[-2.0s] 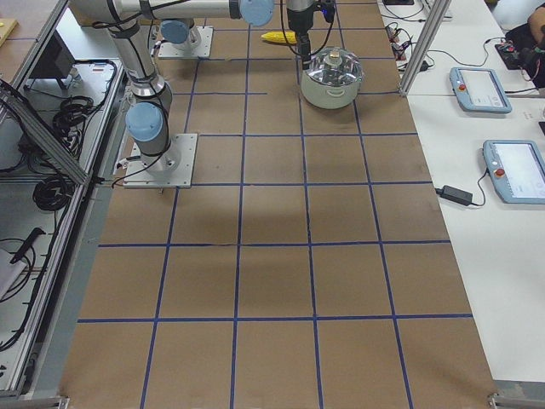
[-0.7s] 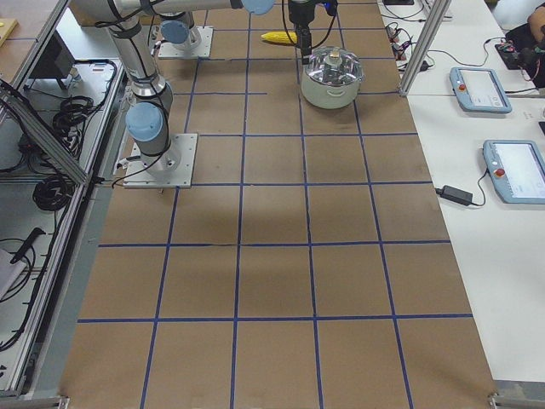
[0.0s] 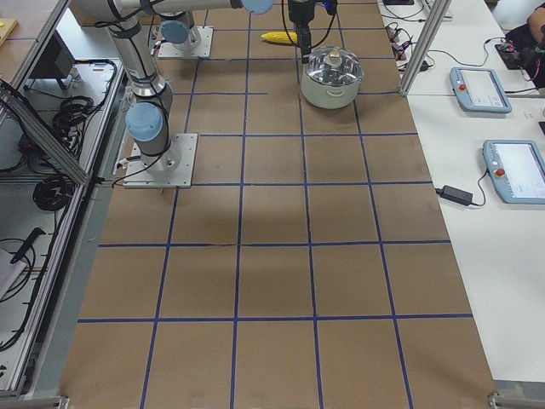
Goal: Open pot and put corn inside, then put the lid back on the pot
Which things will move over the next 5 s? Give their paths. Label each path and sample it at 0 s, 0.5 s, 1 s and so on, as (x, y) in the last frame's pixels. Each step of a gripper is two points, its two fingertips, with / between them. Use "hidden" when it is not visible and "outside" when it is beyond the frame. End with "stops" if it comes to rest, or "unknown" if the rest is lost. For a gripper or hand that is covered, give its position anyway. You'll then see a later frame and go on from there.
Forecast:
robot's right gripper: (302, 48)/(306, 64) (304, 48)/(306, 64) (313, 39)/(318, 54) (323, 38)/(329, 51) (325, 42)/(331, 56) (328, 47)/(334, 61) (334, 48)/(339, 61) (333, 50)/(338, 62) (331, 51)/(336, 62) stops

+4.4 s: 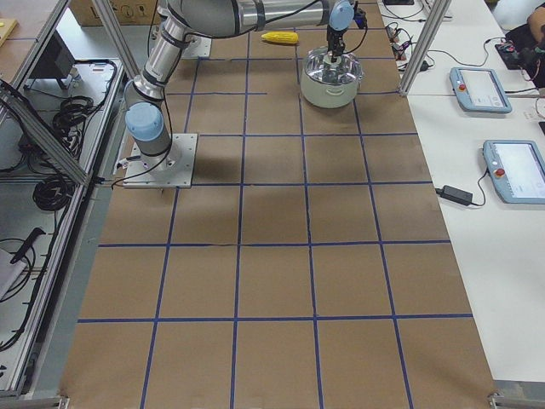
glass pot lid: (333, 66) (340, 65) (347, 64) (352, 64) (354, 68) (357, 71) (355, 76) (349, 82) (336, 87) (321, 86) (308, 84)
yellow corn cob: (280, 38) (280, 38) (280, 38) (280, 38) (280, 38) (280, 38) (280, 38) hidden hidden hidden (335, 55)
robot's left gripper: outside outside outside outside/(296, 3) (297, 17)/(296, 27) (292, 30)/(289, 39) (288, 34)/(286, 41) (292, 32)/(291, 35) (308, 19)/(307, 22) (333, 23)/(333, 25) (340, 54)/(341, 56)
robot's right gripper: (330, 55)/(333, 62) (332, 56)/(336, 63) (339, 49)/(343, 57) (359, 55)/(364, 64) (353, 47)/(358, 57) (350, 45)/(354, 56) (357, 61)/(361, 71) (353, 70)/(357, 81) (335, 74)/(339, 84) (312, 72)/(315, 82) (306, 71)/(310, 81)

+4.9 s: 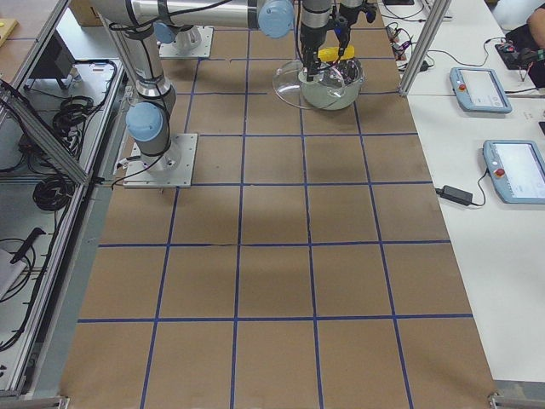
glass pot lid: (308, 84) (310, 83) (312, 81) (314, 79) (324, 73) (333, 67) (340, 62) (339, 63) (337, 65) stops
yellow corn cob: (336, 54) (335, 62) (335, 71) (335, 78) stops
robot's left gripper: (340, 51)/(341, 54) (342, 58)/(343, 63) (345, 46)/(347, 57) (334, 20)/(335, 32) outside/(306, 2) outside outside outside outside stops
robot's right gripper: (306, 71)/(310, 80) (306, 71)/(309, 80) (309, 70)/(311, 79) (312, 64)/(314, 73) (317, 55)/(318, 63) (330, 50)/(333, 58) (339, 50)/(342, 58) (339, 54)/(342, 62) (336, 54)/(338, 62) (334, 56)/(336, 63) (332, 56)/(334, 63)

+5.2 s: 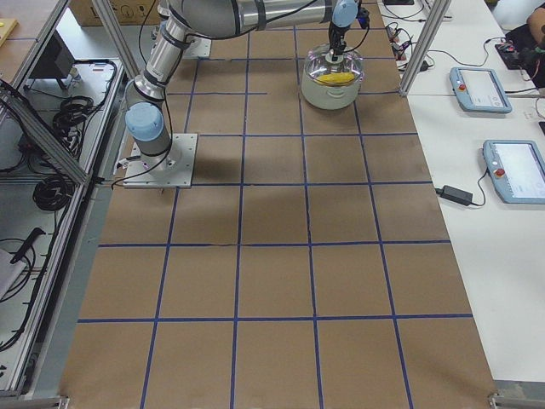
robot's right gripper: (331, 53)/(334, 60) (330, 54)/(333, 61) (329, 56)/(331, 64) (329, 57)/(332, 64) (332, 55)/(335, 62) (332, 55)/(336, 63) (333, 52)/(338, 64) (342, 56)/(348, 69) (326, 57)/(332, 72) (302, 55)/(307, 72) (295, 55)/(300, 72)

